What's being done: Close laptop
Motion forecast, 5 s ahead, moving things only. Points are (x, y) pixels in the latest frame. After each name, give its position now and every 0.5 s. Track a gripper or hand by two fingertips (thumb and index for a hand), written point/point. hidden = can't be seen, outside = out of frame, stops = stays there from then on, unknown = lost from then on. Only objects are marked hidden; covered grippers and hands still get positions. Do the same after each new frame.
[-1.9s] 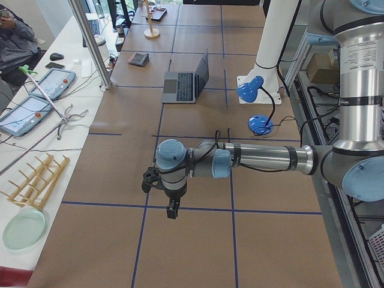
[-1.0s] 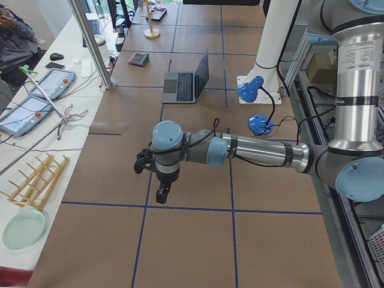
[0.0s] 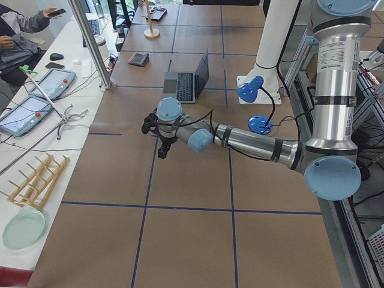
hand on the right: (56, 9)/(61, 16) (65, 10)/(69, 16) (69, 15)/(72, 20) (55, 32)/(57, 38) (43, 46)/(44, 52) stops
robot's left gripper: (165, 155)/(173, 139) (178, 137)/(183, 121) (187, 116)/(190, 101) (197, 104)/(198, 95) (203, 98)/(203, 98) (207, 93)/(207, 93) (214, 86)/(214, 85) (215, 82)/(215, 82) (215, 79)/(215, 79) (214, 77)/(214, 76) (211, 77)/(211, 77)
robot's right gripper: (191, 8)/(190, 6) (193, 19)/(193, 18) (202, 34)/(201, 34) (213, 41)/(212, 41) (221, 52)/(220, 52) (222, 53)/(222, 53) (221, 54)/(221, 54) (215, 53)/(215, 53) (211, 52)/(211, 52) (207, 51)/(207, 51) (204, 50)/(204, 50)

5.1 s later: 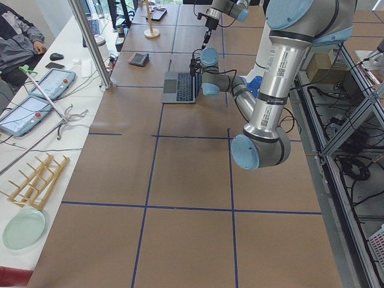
grey laptop: (187, 82) (186, 81) (185, 81) (183, 80) (182, 80) (181, 82) (180, 83) (180, 85) stops
robot's left gripper: (210, 77)/(210, 77) (205, 77)/(205, 77) (197, 77)/(197, 77) (191, 78)/(191, 78) (186, 81)/(186, 81) (181, 85)/(181, 85) (172, 95)/(172, 95) (170, 98)/(170, 98) (167, 101)/(167, 95) (162, 111)/(164, 99) (147, 136)/(156, 124)
robot's right gripper: (203, 50)/(203, 50) (201, 50)/(201, 50) (198, 50)/(198, 50) (192, 52)/(192, 52) (182, 52)/(182, 52) (173, 58)/(173, 58) (168, 67)/(168, 67) (167, 69)/(167, 69) (163, 62)/(165, 60) (162, 43)/(164, 38) (166, 21)/(166, 16)

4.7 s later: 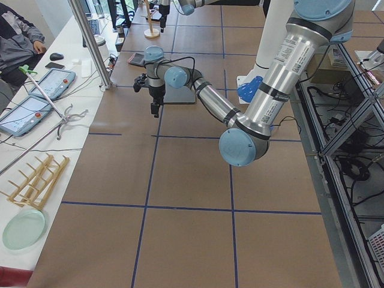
robot's left gripper: (157, 118)/(162, 106) (143, 151)/(153, 137) (153, 187)/(162, 168) (169, 204)/(175, 184) (177, 211)/(182, 190) (183, 215)/(188, 193) (181, 208)/(185, 186) (179, 207)/(184, 185) stops
robot's right gripper: (163, 34)/(165, 29) (170, 13)/(169, 8) (181, 5)/(180, 1) (182, 5)/(181, 1) (183, 6)/(182, 2) stops

